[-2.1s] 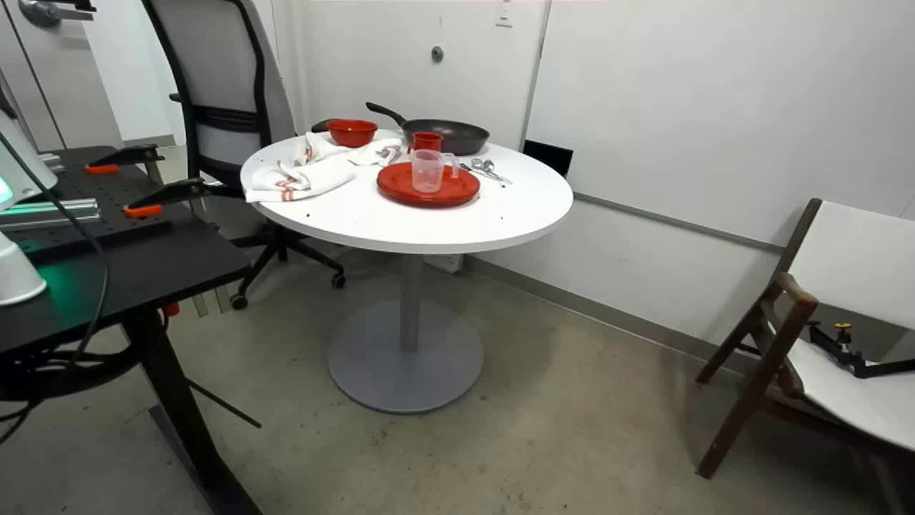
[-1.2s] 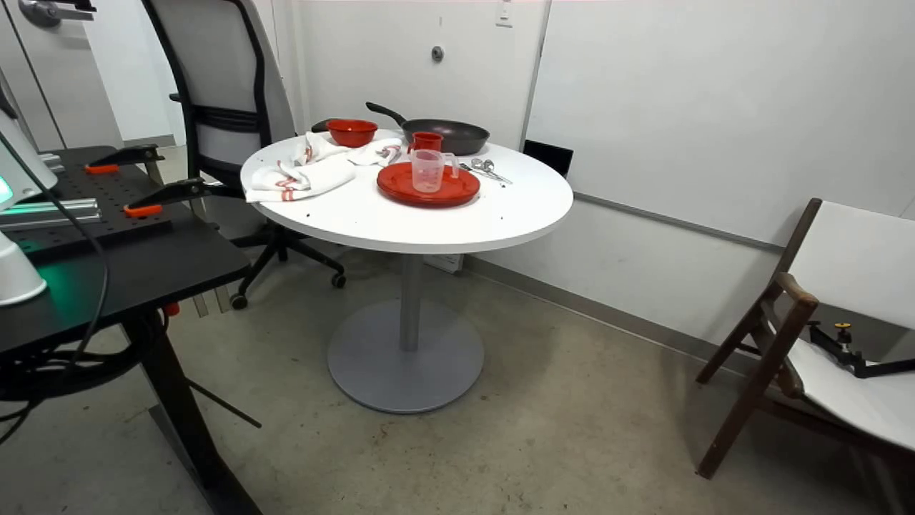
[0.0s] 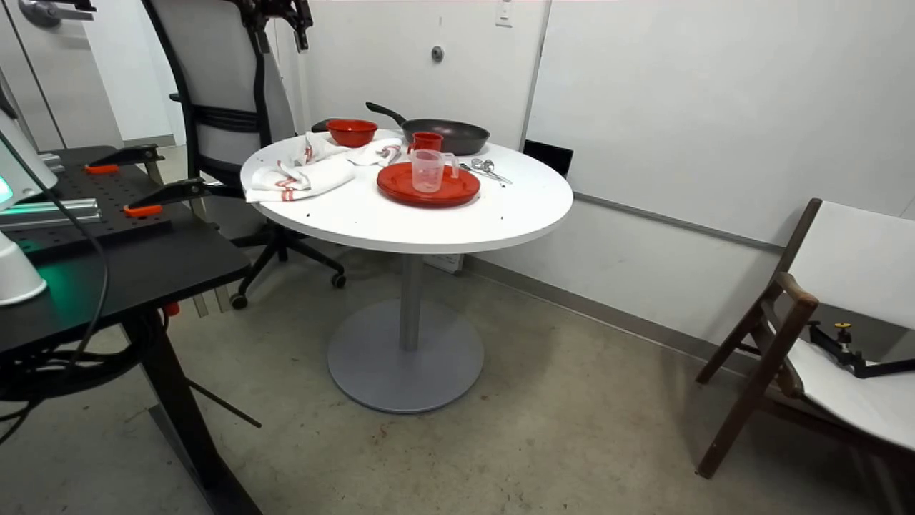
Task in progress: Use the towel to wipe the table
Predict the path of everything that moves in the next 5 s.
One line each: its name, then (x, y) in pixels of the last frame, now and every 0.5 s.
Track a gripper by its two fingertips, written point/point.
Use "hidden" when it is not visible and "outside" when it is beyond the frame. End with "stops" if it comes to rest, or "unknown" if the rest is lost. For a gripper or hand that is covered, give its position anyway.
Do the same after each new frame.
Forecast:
gripper: (303, 54)/(269, 55) (307, 88)/(272, 87) (308, 108)/(274, 106) (323, 119)/(291, 118) (318, 142)/(286, 142) (297, 165)/(268, 162) (310, 171)/(284, 165) (295, 189)/(273, 179) (308, 183)/(287, 173) (315, 180)/(296, 170) (313, 179)/(305, 176)

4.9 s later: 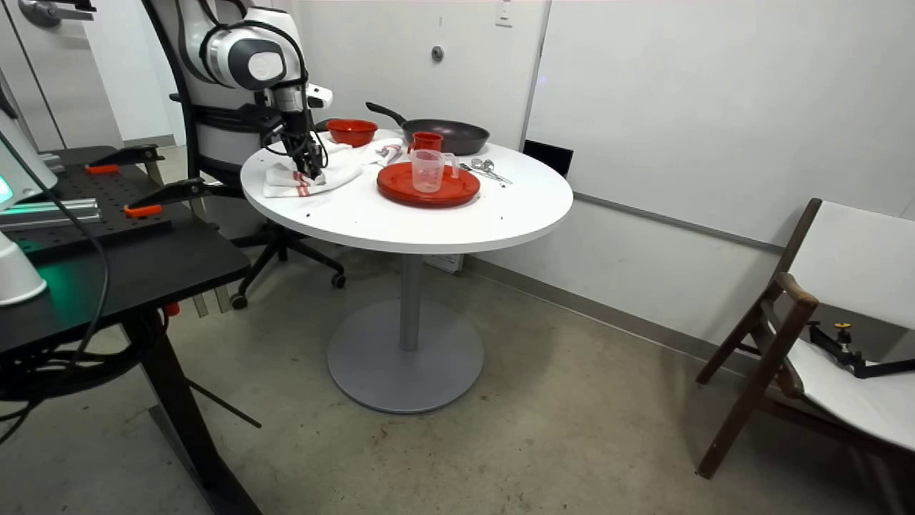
white towel with red stripes: (313, 175) (312, 175) (319, 176) (337, 184) (342, 190) (335, 193) (295, 186) (271, 178) (292, 166) (310, 166) (323, 168)
gripper: (314, 181)/(304, 175) (311, 178)/(309, 176) (316, 179)/(314, 178) (341, 184)/(338, 183) (353, 193)/(350, 192) (341, 195)/(339, 194) (284, 186)/(282, 184) (265, 178)/(263, 176) (294, 161)/(292, 160) (311, 162)/(309, 161) (327, 168)/(325, 166)

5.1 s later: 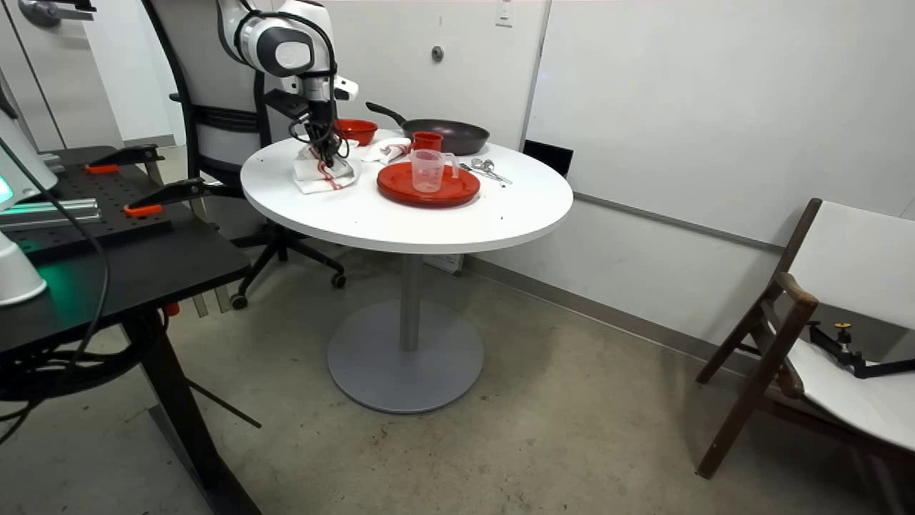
white towel with red stripes: (325, 169) (344, 177) (332, 179) (295, 177) (293, 174) (310, 171) (329, 172) (343, 176) (320, 172) (307, 170) (321, 170)
gripper: (328, 168)/(326, 167) (350, 176)/(347, 174) (331, 182)/(328, 180) (289, 180)/(287, 178) (288, 175)/(285, 173) (309, 173)/(307, 171) (333, 174)/(330, 173) (344, 180)/(342, 178) (318, 176)/(315, 174) (302, 173)/(300, 171) (313, 173)/(310, 171)

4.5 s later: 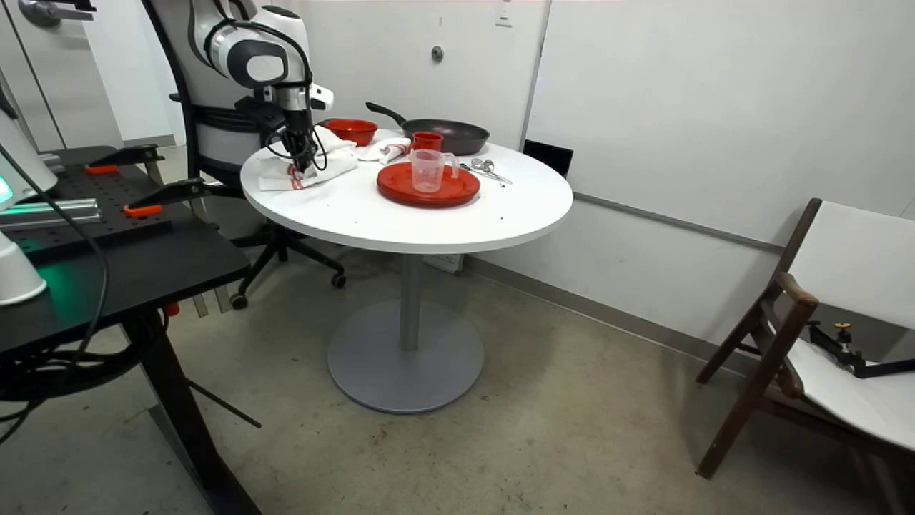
white towel with red stripes: (306, 170) (322, 170) (336, 172) (339, 179) (329, 183) (309, 184) (309, 181) (309, 177) (316, 167) (323, 160) (333, 161)
gripper: (302, 173)/(300, 171) (315, 173)/(312, 171) (336, 176)/(333, 174) (342, 181)/(339, 180) (328, 185)/(324, 184) (307, 185)/(304, 184) (303, 184)/(301, 182) (306, 181)/(303, 179) (313, 170)/(311, 169) (324, 166)/(321, 164) (341, 170)/(338, 168)

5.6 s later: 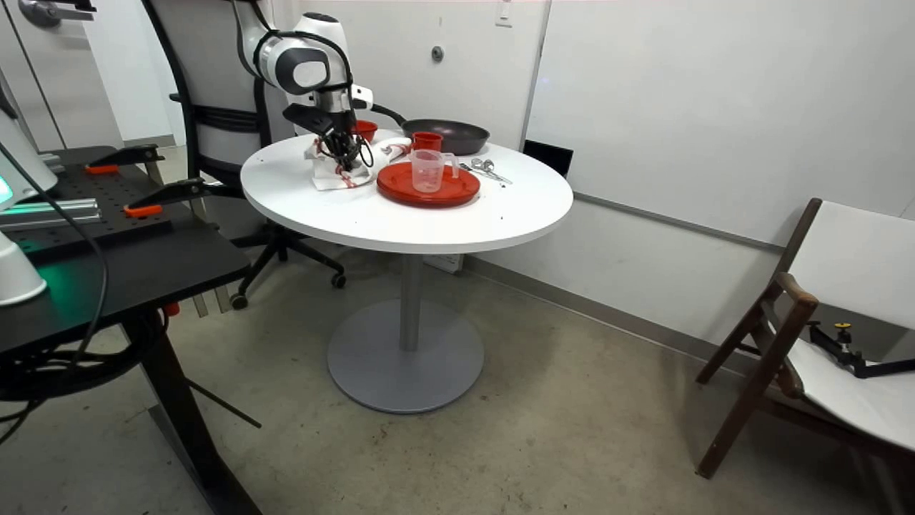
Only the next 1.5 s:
gripper: (347, 172)/(344, 171) (346, 152)/(330, 145) (334, 95)/(306, 88) (298, 57)/(265, 51)

